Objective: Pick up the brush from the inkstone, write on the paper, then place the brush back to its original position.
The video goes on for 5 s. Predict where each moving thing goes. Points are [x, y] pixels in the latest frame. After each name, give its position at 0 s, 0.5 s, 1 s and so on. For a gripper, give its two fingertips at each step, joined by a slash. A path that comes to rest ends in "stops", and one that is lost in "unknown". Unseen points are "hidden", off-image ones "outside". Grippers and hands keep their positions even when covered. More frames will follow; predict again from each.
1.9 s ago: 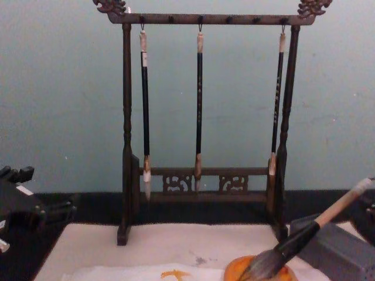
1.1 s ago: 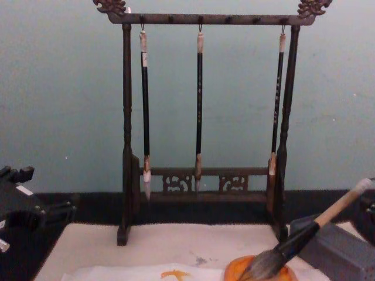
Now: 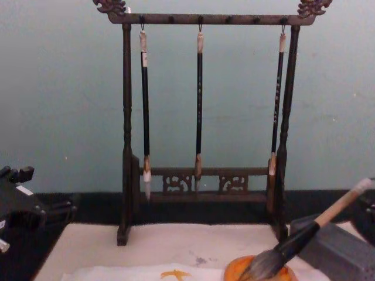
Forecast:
robot's right gripper: [363, 199]/outside [363, 199]/outside [364, 196]/outside [365, 189]/outside [351, 190]/outside [338, 177]/[365, 210] [329, 175]/[354, 208] [324, 180]/[350, 212] [325, 181]/[349, 211] [331, 188]/[343, 204] [336, 193]/[341, 199]

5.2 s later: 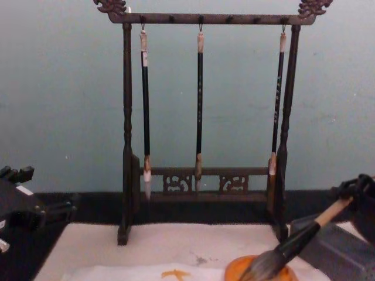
large calligraphy brush with wooden handle: [304, 234] [302, 218] [296, 185] [281, 160] [252, 166] [222, 173] [212, 181] [212, 189] [216, 191] [220, 186] [232, 170]
robot's right gripper: [336, 193]/[341, 199] [330, 171]/[334, 177] [322, 130]/[327, 135] [291, 93]/[298, 95] [252, 97]/[260, 96] [217, 108]/[225, 106] [209, 116]/[217, 114] [207, 126]/[215, 124] [211, 128]/[220, 126] [215, 126]/[224, 123] [223, 105]/[232, 103]

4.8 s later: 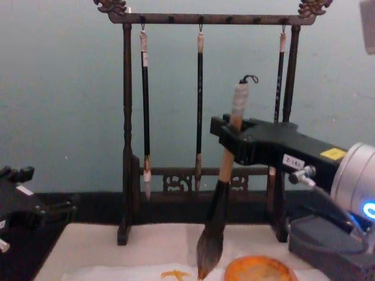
large calligraphy brush with wooden handle: [222, 181] [248, 152] [294, 174] [299, 193] [303, 211] [306, 224] [305, 228] [304, 232] [305, 234] [307, 236] [308, 238]
robot's right gripper: [217, 121]/[225, 118] [254, 86]/[262, 87] [315, 113]/[321, 118] [343, 146]/[348, 153] [345, 167]/[350, 174] [340, 176]/[345, 183] [338, 182]/[343, 189] [339, 186]/[343, 194] [339, 186]/[344, 194] [333, 176]/[348, 202] [330, 170]/[352, 208]

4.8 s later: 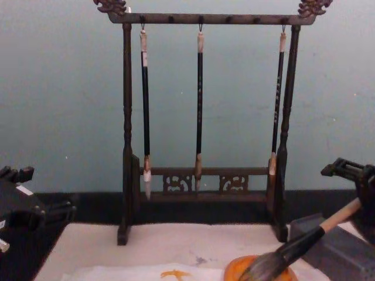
robot's right gripper: [330, 171]/[351, 207] [330, 170]/[352, 208] [341, 178]/[364, 217] [369, 178]/outside [351, 162]/outside [339, 188]/outside [334, 193]/outside stops

